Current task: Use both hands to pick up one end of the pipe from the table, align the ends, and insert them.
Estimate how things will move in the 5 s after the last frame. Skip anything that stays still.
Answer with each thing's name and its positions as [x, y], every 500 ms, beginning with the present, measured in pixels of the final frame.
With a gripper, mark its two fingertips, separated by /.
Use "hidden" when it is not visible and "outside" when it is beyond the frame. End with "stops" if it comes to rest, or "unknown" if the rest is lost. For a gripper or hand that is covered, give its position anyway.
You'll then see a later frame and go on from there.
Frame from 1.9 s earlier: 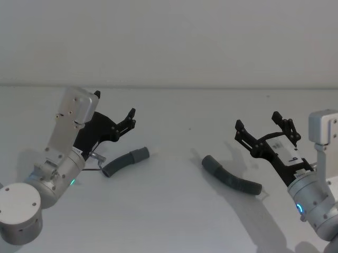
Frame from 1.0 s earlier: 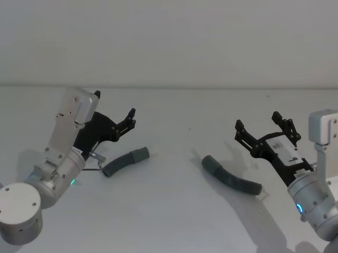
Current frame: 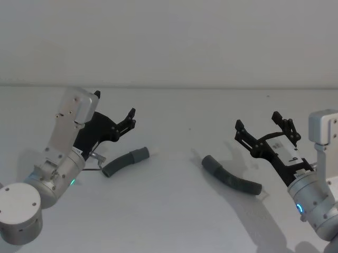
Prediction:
robot's left gripper: [99, 93]/[132, 111] [99, 93]/[132, 111] [99, 93]/[132, 111] [99, 93]/[132, 111] [99, 93]/[132, 111] [100, 94]/[134, 112] [106, 100]/[135, 122] [99, 114]/[123, 138] [106, 125]/[126, 150] [118, 141]/[135, 168] [120, 149]/[136, 177]
robot's right gripper: [238, 123]/[273, 114] [238, 123]/[273, 114] [238, 123]/[273, 114] [238, 123]/[273, 114] [238, 123]/[273, 114] [236, 123]/[271, 114] [226, 126]/[259, 114] [220, 137]/[251, 123] [219, 147]/[249, 133] [217, 161]/[246, 146] [209, 172]/[236, 156]

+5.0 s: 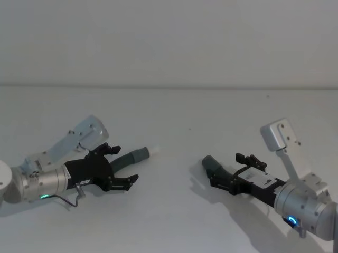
robot's left gripper: [120, 149]/[136, 177] [121, 151]/[137, 179] [117, 149]/[135, 175] [110, 150]/[130, 173] [109, 153]/[129, 175] [109, 153]/[129, 175] [110, 155]/[128, 175] [111, 155]/[127, 174] [112, 156]/[126, 173] [112, 157]/[125, 172] [113, 158]/[124, 171]
robot's right gripper: [209, 172]/[236, 156] [207, 181]/[234, 165] [206, 183]/[232, 168] [205, 182]/[231, 168] [206, 181]/[230, 168] [212, 177]/[224, 170] [216, 175]/[222, 172] stops

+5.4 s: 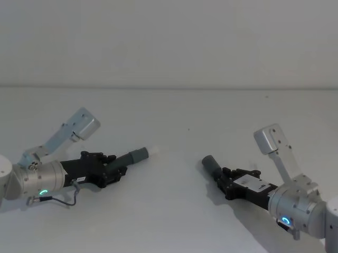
gray hose with white connector: [129, 159] [129, 159] [128, 159] [130, 150] [133, 141] [135, 132] [137, 132] [138, 132] stops
gray corrugated hose: [229, 179] [229, 179] [229, 179] [232, 169] [235, 160] [238, 150] [229, 151] [221, 151] [213, 152] [211, 151] [210, 149]
robot's left gripper: [114, 159]/[123, 170] [115, 160]/[122, 169] [115, 161]/[121, 168] [114, 158]/[121, 166] [117, 143]/[123, 152] [121, 130]/[126, 141] [124, 124]/[128, 136] stops
robot's right gripper: [216, 175]/[222, 172] [215, 175]/[222, 172] [216, 175]/[222, 172] [218, 170]/[225, 167] [226, 154]/[233, 149] [227, 148]/[234, 141] [219, 154]/[224, 145] [211, 156]/[215, 147] [203, 156]/[206, 146] [200, 155]/[203, 144] [201, 152]/[204, 142]

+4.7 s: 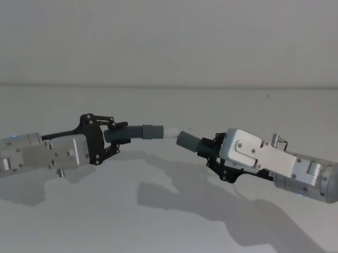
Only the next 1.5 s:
gray corrugated hose: [211, 150] [210, 149] [207, 146] [206, 142]
robot's right gripper: [200, 153]/[203, 143] [200, 153]/[203, 142] [196, 150]/[199, 140] [197, 146]/[200, 136]

